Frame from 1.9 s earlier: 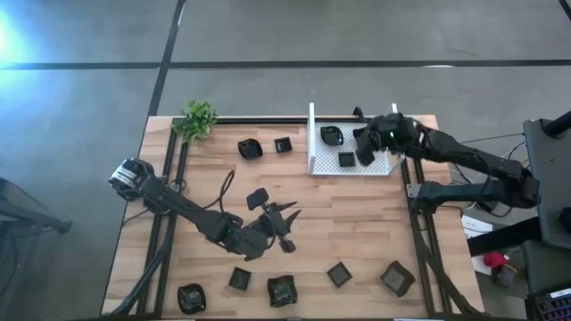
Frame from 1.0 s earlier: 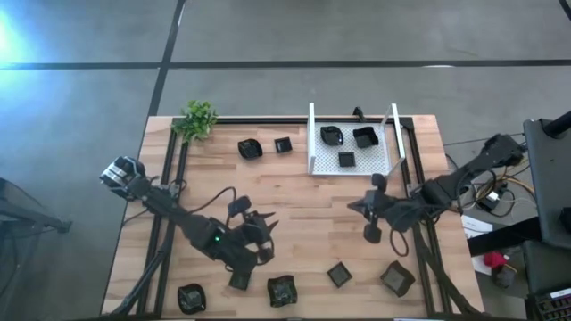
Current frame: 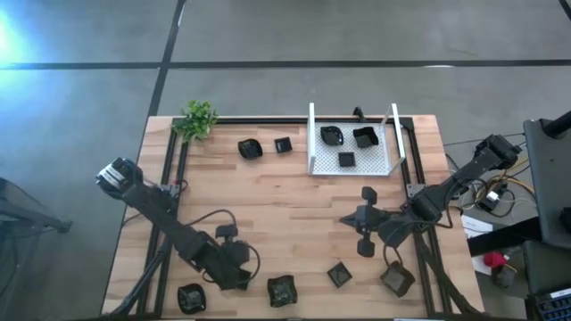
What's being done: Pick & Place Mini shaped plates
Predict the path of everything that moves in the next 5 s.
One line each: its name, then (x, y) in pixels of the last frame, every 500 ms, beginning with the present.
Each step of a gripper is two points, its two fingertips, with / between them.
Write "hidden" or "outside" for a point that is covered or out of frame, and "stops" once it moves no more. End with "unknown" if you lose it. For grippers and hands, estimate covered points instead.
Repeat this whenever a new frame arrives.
small black square dish: (240, 279) (240, 279) (240, 279) (241, 280) (242, 279) (246, 277) (259, 256) (277, 218) (294, 210) (304, 213) (304, 214)
robot's left gripper: (243, 255)/(243, 262) (240, 264)/(239, 270) (239, 265)/(238, 271) (239, 266)/(239, 273) (238, 271)/(238, 271) (241, 274)/(241, 274) (252, 250)/(252, 250) (266, 217)/(266, 217) (283, 208)/(283, 208) (294, 211)/(294, 211) (294, 211)/(294, 211)
robot's right gripper: (340, 221)/(340, 221) (340, 221)/(340, 221) (340, 221)/(340, 221) (340, 221)/(340, 221) (340, 221)/(340, 221) (340, 221)/(340, 221) (340, 210)/(340, 210) (336, 206)/(336, 206) (335, 207)/(335, 207) (327, 211)/(327, 211) (323, 216)/(324, 211)

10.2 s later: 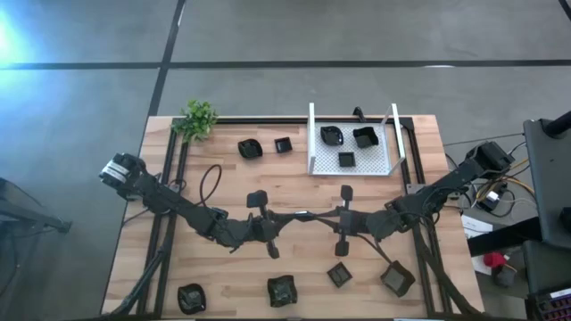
small black square dish: (304, 217) (304, 217) (304, 217) (309, 213) (322, 195) (337, 175) (351, 160) (351, 155) (349, 157) (347, 158) (346, 160)
robot's right gripper: (313, 216)/(313, 216) (313, 217)/(313, 216) (313, 216)/(313, 216) (315, 213)/(315, 213) (328, 195)/(328, 194) (355, 168)/(355, 168) (364, 159)/(364, 159) (360, 155)/(360, 155) (355, 155)/(355, 155) (352, 157)/(352, 157) (351, 159)/(351, 159)

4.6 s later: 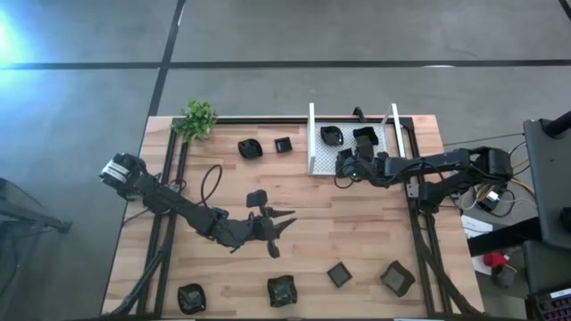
robot's left gripper: (294, 211)/(296, 217) (294, 211)/(296, 217) (294, 211)/(296, 217) (294, 211)/(296, 217) (294, 211)/(296, 217) (289, 202)/(291, 207) (275, 221)/(276, 226) (277, 253)/(275, 258) (275, 275)/(274, 280) stops
robot's right gripper: (352, 157)/(352, 157) (351, 159)/(351, 159) (350, 160)/(350, 160) (346, 165)/(350, 163) (346, 163)/(348, 162) (342, 171)/(342, 171) (336, 205)/(336, 205) (337, 217)/(337, 217) stops

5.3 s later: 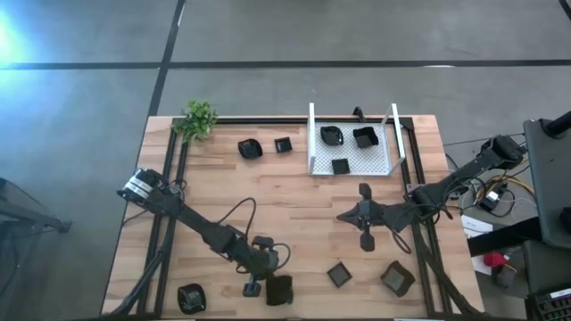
black wavy-edged square bowl: (279, 290) (288, 284) (310, 232) (311, 215) (312, 201) (313, 198) (314, 199) stops
robot's left gripper: (272, 278)/(272, 278) (281, 272)/(281, 272) (296, 225)/(296, 225) (295, 203)/(295, 203) (297, 199)/(297, 199) (298, 196)/(298, 196) (300, 197)/(300, 197) (301, 197)/(301, 197) (302, 198)/(304, 200) (304, 200)/(306, 204) (304, 207)/(306, 212)
robot's right gripper: (337, 218)/(337, 218) (337, 218)/(337, 218) (336, 219)/(336, 219) (336, 219)/(336, 217) (329, 210)/(330, 205) (327, 203)/(329, 199) (326, 201)/(327, 197) (327, 197)/(327, 197) (327, 197)/(327, 197) (329, 192)/(329, 192) (330, 191)/(330, 191)

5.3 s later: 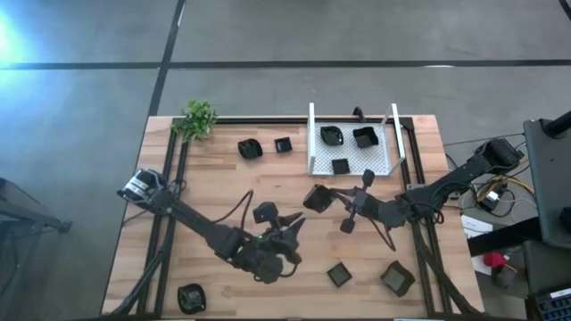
black wavy-edged square bowl: (319, 199) (333, 173) (347, 149) (360, 135) (363, 136) stops
robot's left gripper: (301, 212)/(303, 217) (289, 211)/(292, 215) (288, 212)/(292, 216) (289, 212)/(292, 216) (289, 212)/(292, 216) (289, 212)/(292, 216) (289, 212)/(292, 216) (289, 212)/(292, 216) (289, 212)/(292, 216) (283, 206)/(287, 210) (262, 227)/(263, 232)
robot's right gripper: (330, 190)/(330, 190) (338, 175)/(338, 175) (359, 143)/(359, 143) (373, 134)/(373, 134) (371, 134)/(371, 134) (371, 135)/(371, 135) (371, 134)/(371, 134) (369, 136)/(371, 135) (370, 134)/(374, 132) (363, 135)/(363, 135) (349, 174)/(349, 174)

